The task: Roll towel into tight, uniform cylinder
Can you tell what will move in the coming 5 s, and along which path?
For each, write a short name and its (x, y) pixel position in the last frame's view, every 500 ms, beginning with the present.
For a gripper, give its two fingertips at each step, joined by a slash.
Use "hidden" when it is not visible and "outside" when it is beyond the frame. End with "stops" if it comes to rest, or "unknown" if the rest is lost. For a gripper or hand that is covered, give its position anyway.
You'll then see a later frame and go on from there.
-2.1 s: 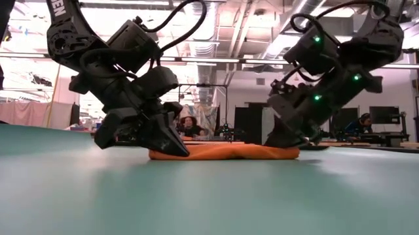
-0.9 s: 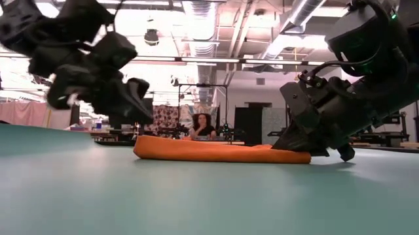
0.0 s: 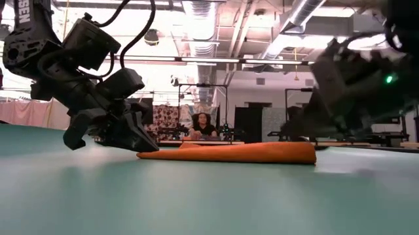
orange towel: (228, 153) (228, 153) (228, 153) (227, 152) (225, 152) (225, 152) (235, 151) (242, 148) (246, 144) stops
left gripper: (158, 150)/(152, 149) (158, 150)/(152, 149) (160, 148)/(154, 147) (168, 138)/(162, 137) (177, 127)/(170, 126) (180, 146)/(174, 145) (179, 148)/(172, 146) (179, 149)/(173, 147) (177, 150)/(172, 147) (174, 152)/(170, 148) (171, 154)/(171, 148)
right gripper: (281, 131)/(285, 129) (273, 137)/(276, 130) (268, 144)/(270, 132) (272, 150)/(276, 142) (276, 156)/(282, 152) (276, 157)/(282, 153) (289, 159)/(296, 152) (293, 147)/(301, 143) (297, 139)/(306, 136) (295, 133)/(304, 133) (294, 134)/(303, 133)

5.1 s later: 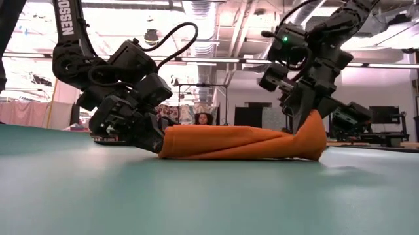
orange towel: (245, 142) (250, 143) (249, 144) (248, 144) (249, 144) stops
left gripper: (170, 154)/(172, 148) (179, 133)/(177, 130) (160, 89)/(149, 86) (188, 126)/(174, 122) (204, 132)/(191, 130) (205, 130)/(195, 130) (199, 140)/(189, 140) (196, 145)/(188, 145) stops
right gripper: (294, 135)/(303, 134) (299, 140)/(306, 137) (297, 142)/(304, 138) (296, 143)/(303, 139) (296, 143)/(303, 139) (295, 142)/(303, 139) (294, 141)/(302, 138) (291, 145)/(299, 141) (288, 146)/(296, 142) (288, 137)/(294, 135) (281, 134)/(286, 134)

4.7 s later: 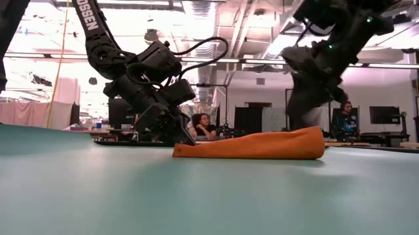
orange towel: (252, 147) (251, 147) (247, 149) (240, 148) (232, 148) (228, 148) (226, 149) (227, 149) (224, 149) (222, 149) (220, 149)
left gripper: (196, 146)/(190, 146) (194, 146)/(188, 146) (193, 145)/(188, 145) (197, 119)/(192, 119) (203, 102)/(199, 100) (201, 133)/(197, 131) (195, 150)/(191, 148) (196, 150)/(192, 148) (196, 150)/(192, 148) (192, 146)/(188, 144) (186, 145)/(182, 143)
right gripper: (289, 132)/(294, 131) (275, 136)/(281, 136) (274, 145)/(279, 144) (268, 147)/(274, 146) (261, 148)/(267, 147) (253, 146)/(258, 145) (244, 144)/(249, 142) (251, 125)/(255, 123) (254, 146)/(259, 146) (253, 147)/(259, 146) (249, 145)/(254, 144)

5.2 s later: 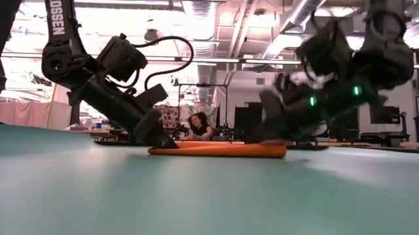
left gripper: (178, 148)/(174, 146) (178, 148)/(174, 146) (177, 147)/(173, 146) (180, 131)/(176, 130) (178, 137)/(174, 136) (175, 146)/(171, 145) (177, 122)/(173, 120) (173, 82)/(171, 79) (145, 55)/(142, 53) (127, 72)/(124, 70) (124, 80)/(121, 78)
right gripper: (241, 141)/(246, 140) (236, 128)/(240, 127) (231, 144)/(236, 144) (231, 145)/(236, 144) (230, 145)/(236, 145) (230, 146)/(236, 145) (229, 119)/(234, 118) (236, 72)/(239, 70) (280, 23)/(283, 21) (321, 36)/(324, 34) (328, 54)/(331, 52)

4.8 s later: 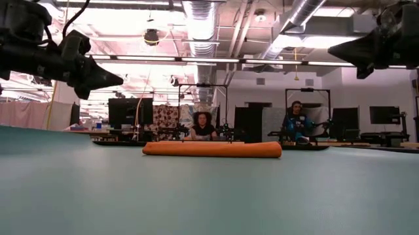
left gripper: (123, 82)/(121, 80) (124, 76)/(122, 75) (112, 67)/(109, 65) (103, 59)/(100, 56) (105, 59)/(103, 57) stops
right gripper: (328, 51)/(331, 49) (328, 58)/(331, 55) (329, 49)/(331, 47) (330, 42)/(333, 40) (336, 41)/(338, 39) (338, 45)/(340, 42) (336, 51)/(339, 48) (338, 50)/(341, 47) (339, 48)/(342, 46) stops

